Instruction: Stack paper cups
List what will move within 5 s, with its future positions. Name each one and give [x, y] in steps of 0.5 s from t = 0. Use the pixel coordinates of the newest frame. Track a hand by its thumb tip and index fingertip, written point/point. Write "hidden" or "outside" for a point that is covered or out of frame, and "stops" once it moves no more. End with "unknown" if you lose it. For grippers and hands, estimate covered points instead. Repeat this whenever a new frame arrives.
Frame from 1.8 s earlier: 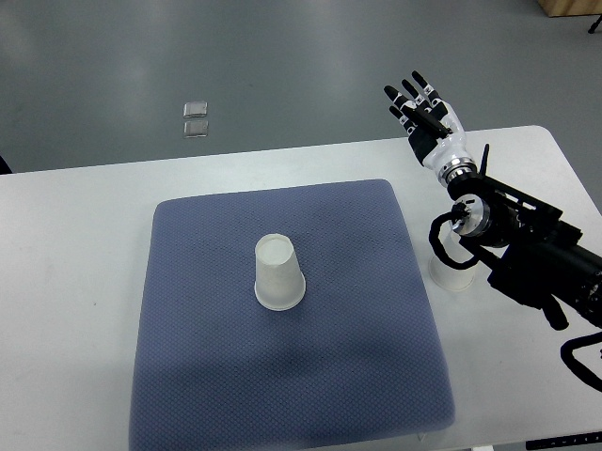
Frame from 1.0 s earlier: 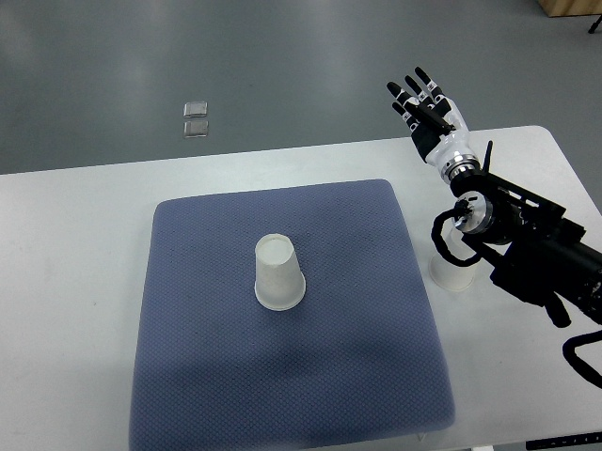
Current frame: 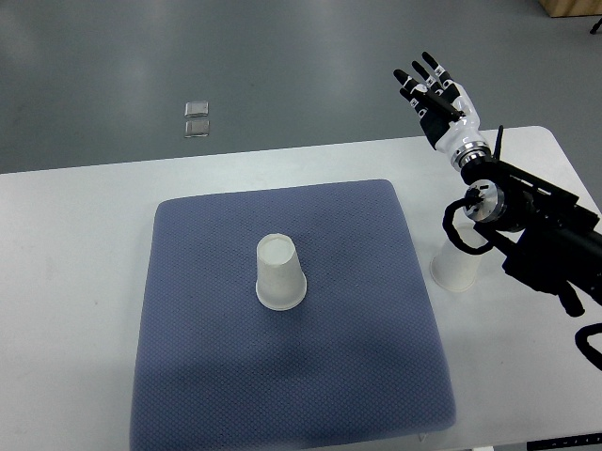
white paper cup: [457, 258] [457, 258] [457, 258] [457, 258] [457, 258] [457, 258] [457, 258] [456, 257] [452, 258] [451, 243] [429, 197]
black and white robot hand: [396, 72]/[424, 54] [414, 67]/[431, 8] [476, 173]/[440, 105] [489, 227]/[437, 175] [495, 262]/[434, 220] [488, 267]/[431, 227] [482, 264]/[430, 230] [477, 260]/[430, 232] [470, 262]/[434, 241] [466, 246]/[435, 227] [444, 200]/[410, 183]

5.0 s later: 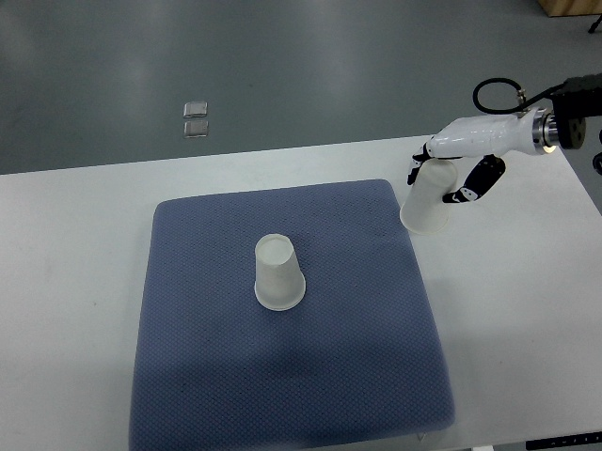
white paper cup: [429, 196] [350, 185] [302, 209] [280, 224] [278, 231] [278, 253] [278, 267] stops
black and white robot hand: [444, 199]/[409, 182] [370, 184]/[327, 170] [320, 207]/[277, 196] [296, 222]/[253, 213] [298, 231]/[251, 219] [303, 236]/[244, 216] [328, 219]/[266, 186] [349, 182]/[312, 129] [355, 128]/[353, 76] [372, 100]/[391, 66] [393, 98]/[417, 76]

